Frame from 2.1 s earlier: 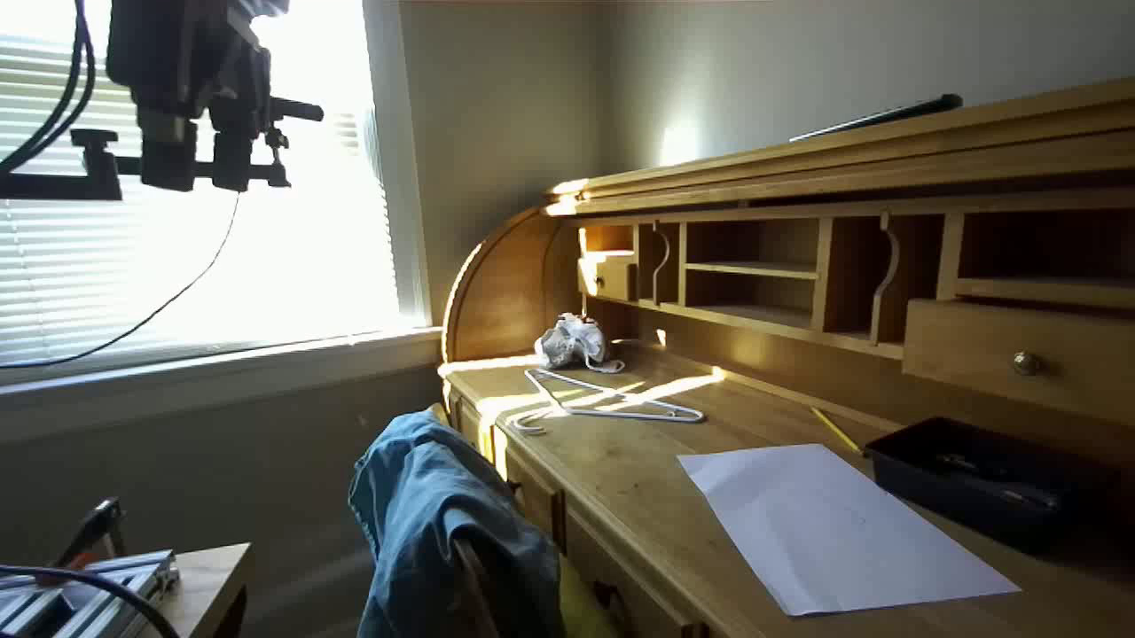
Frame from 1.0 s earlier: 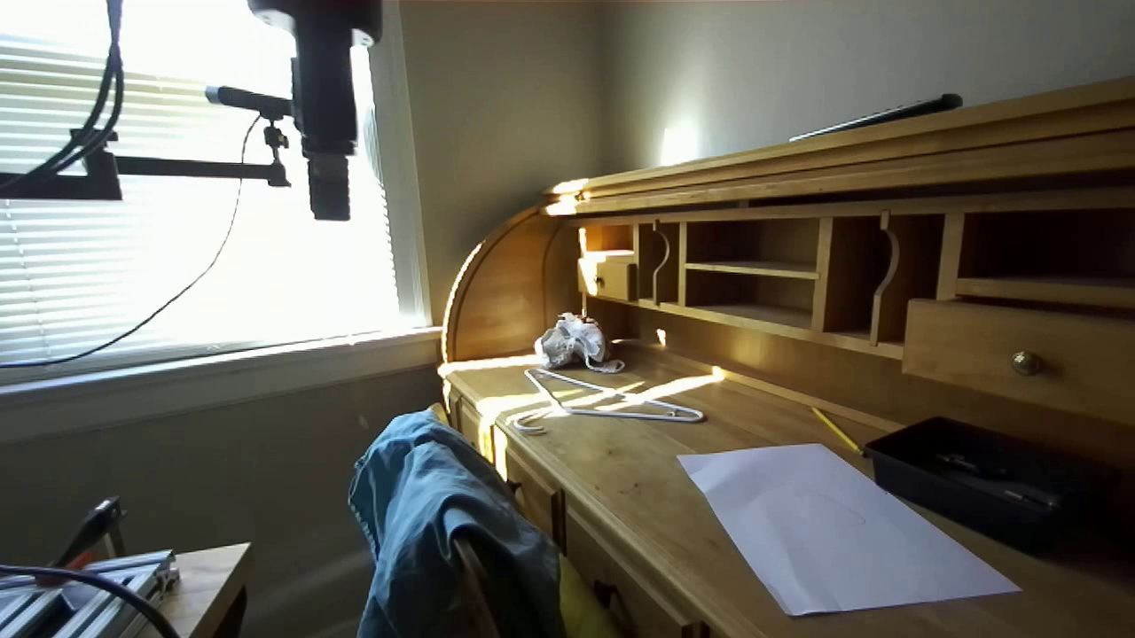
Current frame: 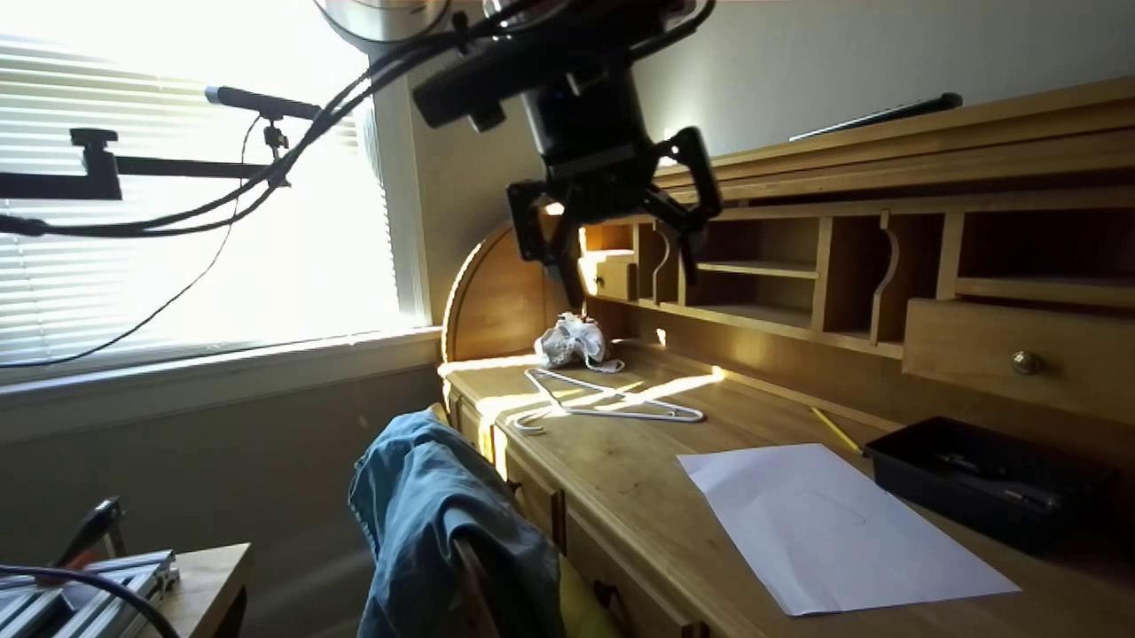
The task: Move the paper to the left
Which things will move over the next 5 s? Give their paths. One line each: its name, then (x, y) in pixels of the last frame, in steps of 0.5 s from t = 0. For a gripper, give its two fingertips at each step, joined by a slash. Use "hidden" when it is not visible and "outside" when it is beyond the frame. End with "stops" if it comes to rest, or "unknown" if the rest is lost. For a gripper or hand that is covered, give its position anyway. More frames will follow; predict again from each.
gripper: (690, 285)/(583, 305) (700, 290)/(593, 311) (742, 322)/(636, 345) (756, 426)/(655, 422) (807, 447)/(709, 432) (818, 458)/(720, 442) (822, 458)/(727, 444) (864, 482)/(771, 480) (855, 501)/(767, 498) (866, 502)/(778, 498) (868, 516)/(782, 512)

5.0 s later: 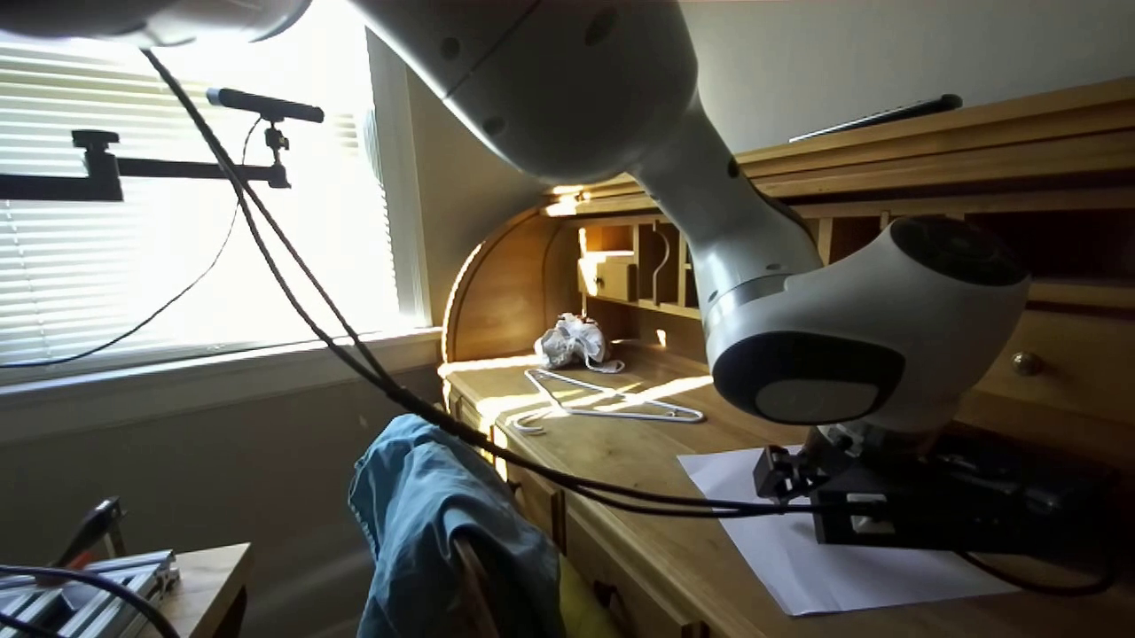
white sheet of paper: (832, 530) (830, 528) (824, 522) (811, 512) (786, 509) (740, 501) (716, 489) (709, 486) (695, 481) (687, 478) (682, 474)
gripper: (868, 516)/(782, 512) (869, 529)/(782, 523) (863, 525)/(776, 511) (853, 518)/(769, 501) (826, 514)/(745, 495) (765, 511)/(701, 479) (734, 499)/(687, 462) (701, 490)/(667, 459) (664, 477)/(641, 444) (659, 476)/(647, 439) (648, 468)/(646, 430)

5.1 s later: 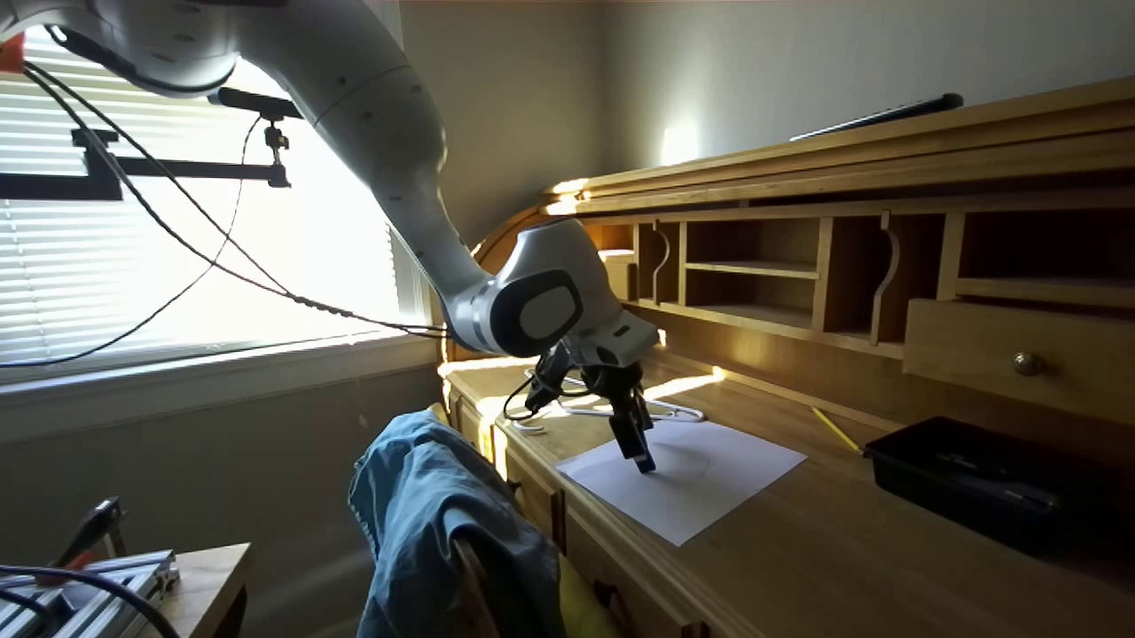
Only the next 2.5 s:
gripper: (647, 467)/(647, 429) (650, 460)/(653, 422) (649, 460)/(655, 421) (658, 441)/(661, 402) (657, 370)/(649, 339) (661, 326)/(630, 310)

